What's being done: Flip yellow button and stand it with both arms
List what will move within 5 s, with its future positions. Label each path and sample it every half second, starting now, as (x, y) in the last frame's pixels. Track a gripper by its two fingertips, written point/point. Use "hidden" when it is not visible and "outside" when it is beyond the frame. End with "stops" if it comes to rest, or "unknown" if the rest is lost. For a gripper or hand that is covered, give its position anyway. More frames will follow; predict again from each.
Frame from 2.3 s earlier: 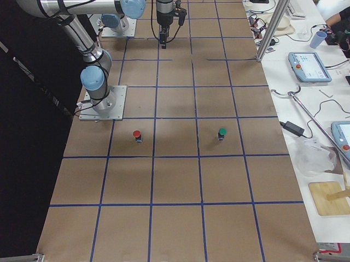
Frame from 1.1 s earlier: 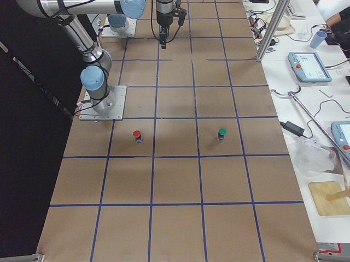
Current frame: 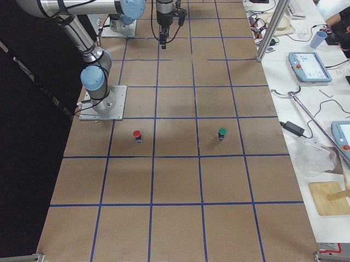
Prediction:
robot's left gripper: outside outside outside/(179, 1) outside/(179, 3) outside/(179, 3) (180, 1)/(179, 3) (179, 1)/(178, 2) (172, 7)/(172, 7) (170, 9)/(171, 6) (173, 0)/outside outside
robot's right gripper: (167, 37)/(164, 48) (167, 38)/(164, 49) (166, 38)/(163, 49) (165, 39)/(162, 50) (165, 39)/(162, 50) (165, 39)/(162, 50) (165, 39)/(162, 50) (166, 40)/(162, 51) (171, 34)/(162, 47) (184, 23)/(169, 31) (190, 14)/(174, 17)

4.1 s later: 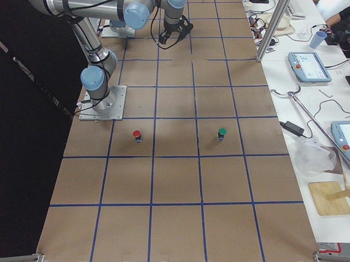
robot's left gripper: (171, 9)/(172, 5) outside outside outside outside outside outside outside outside outside outside
robot's right gripper: (175, 31)/(164, 43) (185, 20)/(170, 27) (192, 12)/(175, 15) (192, 4)/(175, 4) outside outside outside outside outside outside outside

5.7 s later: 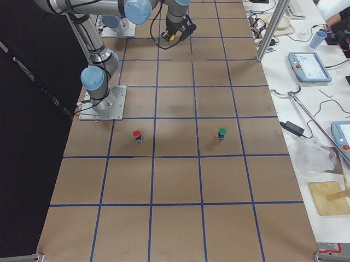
yellow push button: (170, 38) (172, 68) (176, 91) (180, 109) (184, 123) (184, 126) (185, 129) (184, 131) stops
robot's right gripper: (173, 35)/(168, 40) (174, 63)/(171, 68) (179, 89)/(179, 94) (183, 105)/(182, 111) (187, 119)/(187, 125) (187, 124)/(188, 130) (185, 127)/(187, 133) (185, 127)/(186, 133) (184, 127)/(186, 133) (182, 128)/(183, 135) (181, 127)/(183, 136)

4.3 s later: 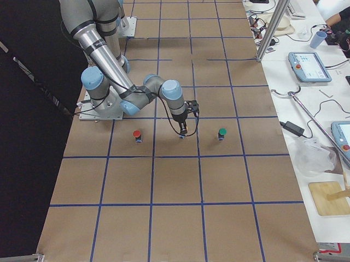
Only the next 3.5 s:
robot's right gripper: (184, 127)/(185, 134) (181, 128)/(182, 135) (181, 124)/(184, 137) (181, 105)/(181, 120) (176, 67)/(176, 79) (170, 45)/(168, 56) (179, 40)/(178, 51) (177, 35)/(176, 46)

